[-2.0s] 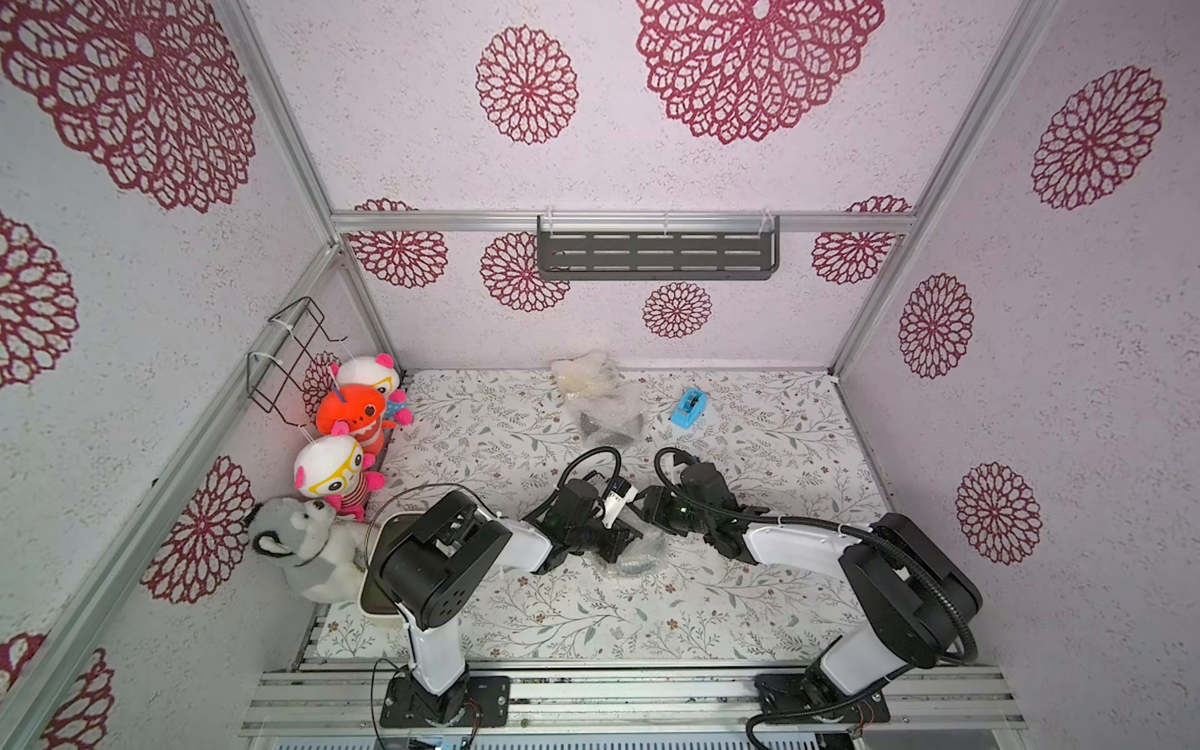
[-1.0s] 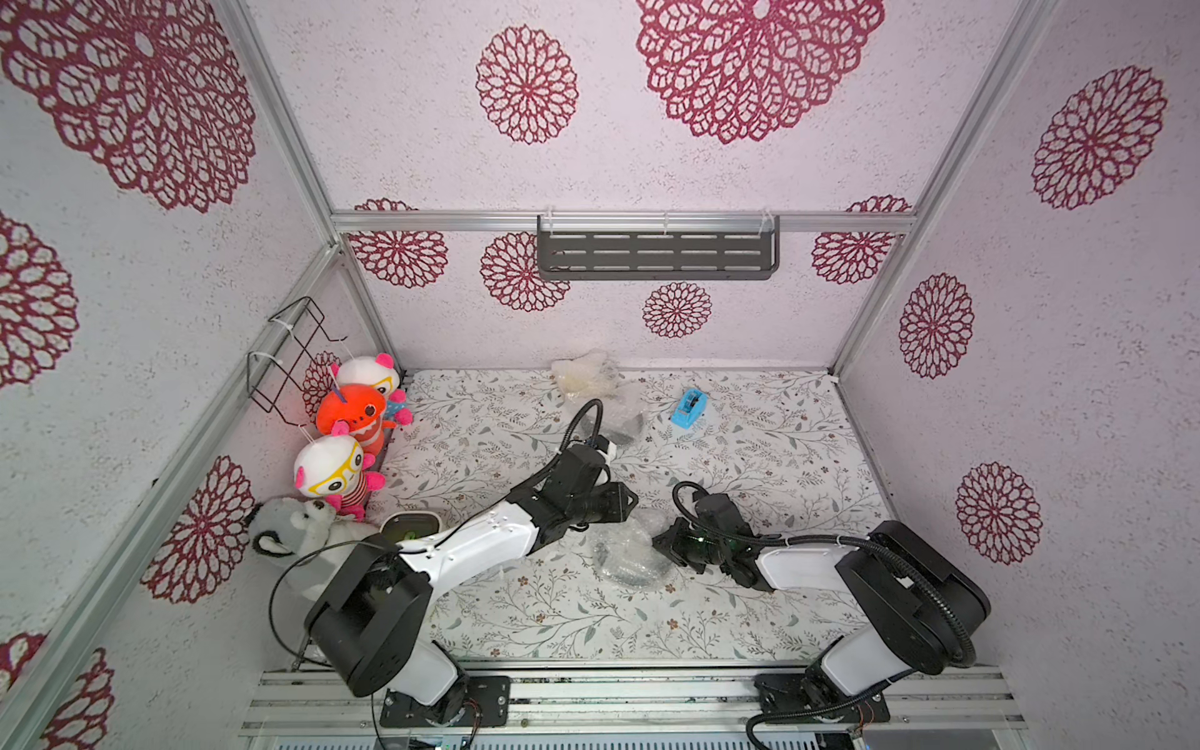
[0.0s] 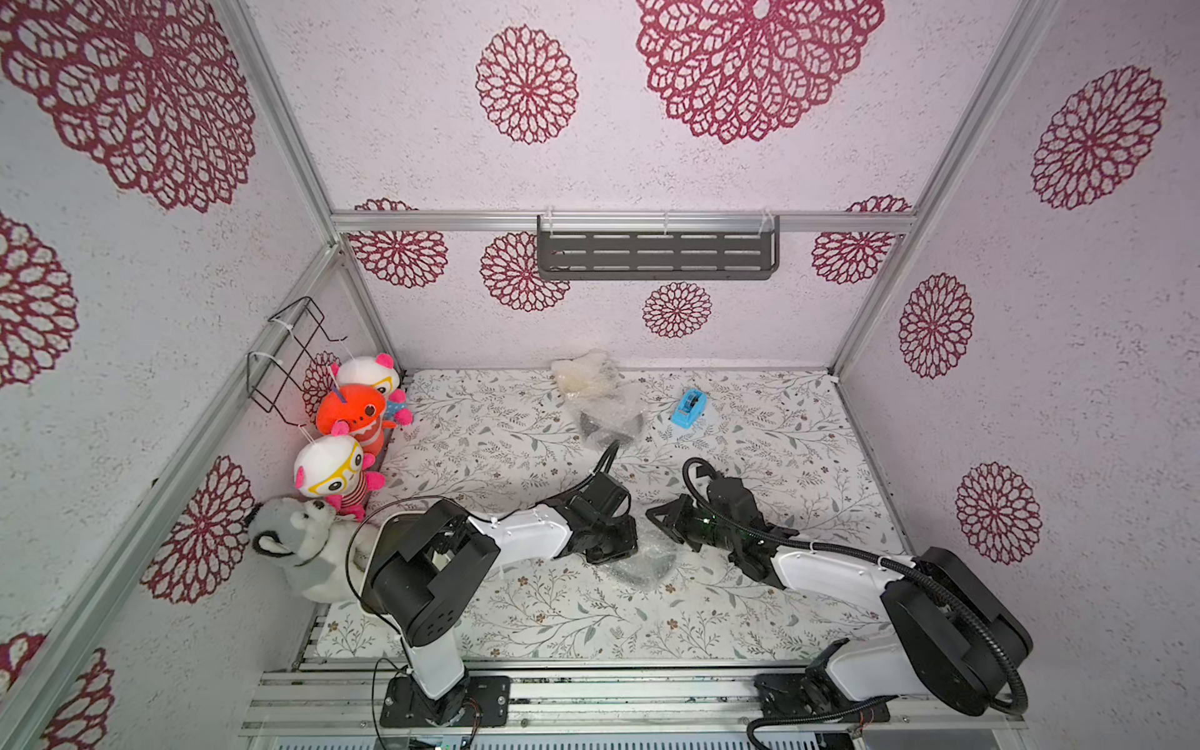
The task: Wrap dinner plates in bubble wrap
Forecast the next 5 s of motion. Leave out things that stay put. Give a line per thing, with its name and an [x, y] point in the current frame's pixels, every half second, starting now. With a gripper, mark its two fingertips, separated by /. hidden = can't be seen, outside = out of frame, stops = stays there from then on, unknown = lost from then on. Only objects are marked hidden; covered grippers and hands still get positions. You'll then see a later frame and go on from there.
robot's left gripper: [633, 548]/[634, 548] [632, 545]/[637, 544] [664, 529]/[666, 529] [639, 566]/[640, 566] [642, 565]/[642, 565] [672, 553]/[672, 553] [644, 586]/[644, 586] [639, 574]/[640, 574] [635, 564]/[636, 564] stops
robot's right gripper: [647, 514]/[648, 515] [658, 559]/[659, 560] [658, 558]/[659, 559] [679, 543]/[685, 549] [649, 526]/[654, 528] [658, 562]/[662, 565] [665, 531]/[684, 543] [718, 403]/[746, 413] [682, 402]/[702, 411] stops

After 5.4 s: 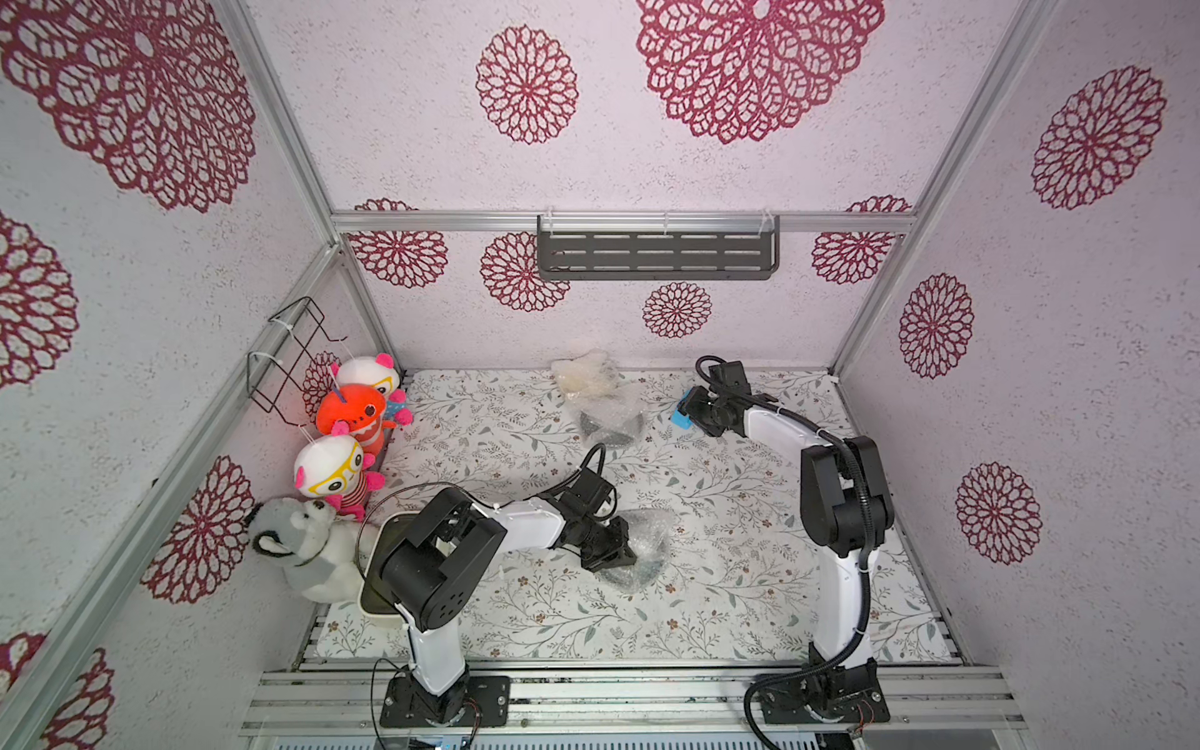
robot's right gripper: [679, 404]/[696, 418] [667, 405]/[681, 421] [671, 403]/[678, 413] [677, 412]/[678, 412] [690, 394]/[690, 394] stops

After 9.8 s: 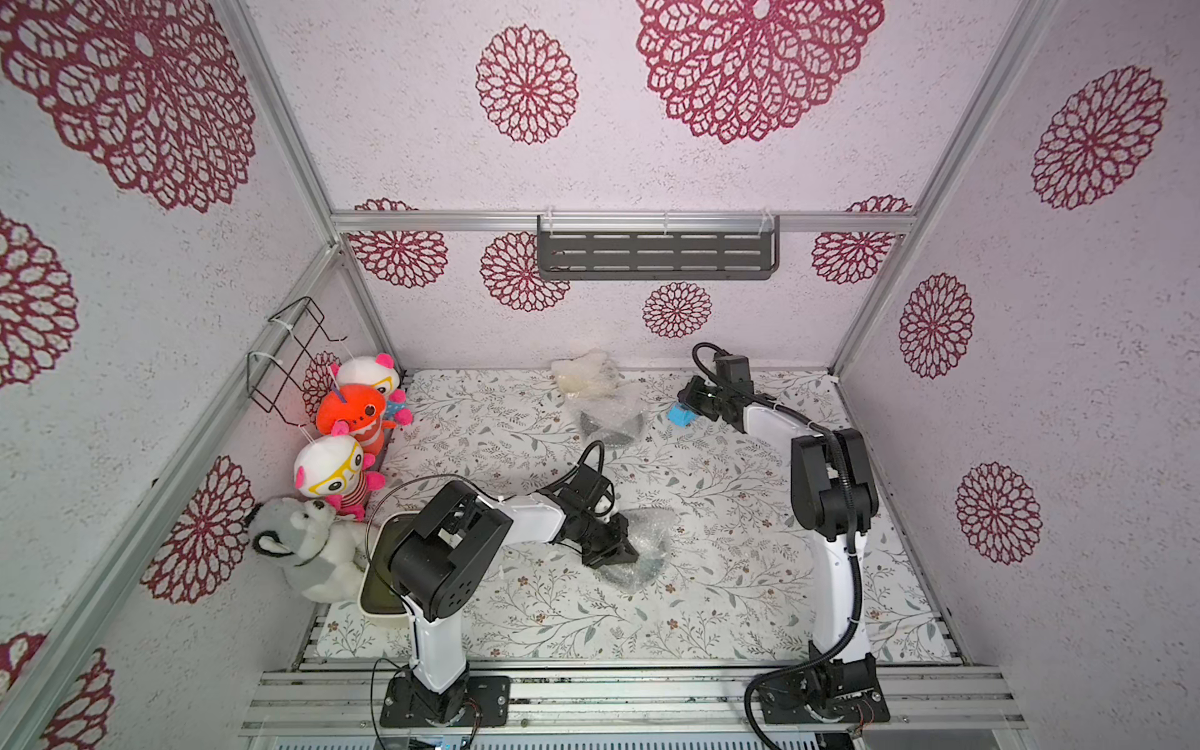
robot's right gripper: [679, 392]/[680, 393] [677, 412]/[678, 413] [649, 504]/[651, 504] [640, 559]/[641, 558] [643, 554]/[644, 553] [644, 552]/[651, 545] [650, 534]/[660, 528] [649, 564]/[650, 563] stops

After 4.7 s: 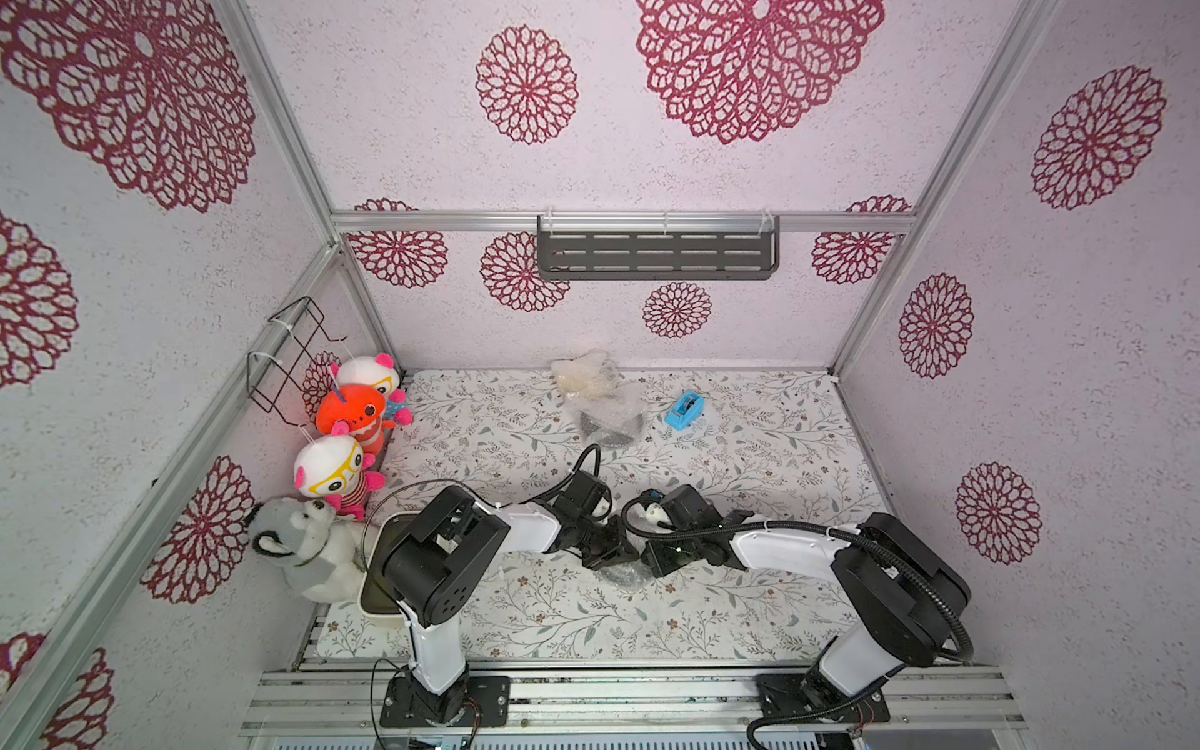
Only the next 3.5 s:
robot's left gripper: [637, 558]/[637, 558] [636, 558]/[636, 557] [635, 556]/[635, 556] [625, 555]/[625, 555] [623, 547]/[628, 544] [453, 468]/[494, 452] [425, 481]/[471, 469] [419, 475]/[464, 466]
robot's right gripper: [643, 562]/[644, 561] [641, 564]/[642, 564] [640, 566]/[641, 565] [707, 458]/[751, 457] [769, 490]/[815, 498] [768, 477]/[815, 482] stops

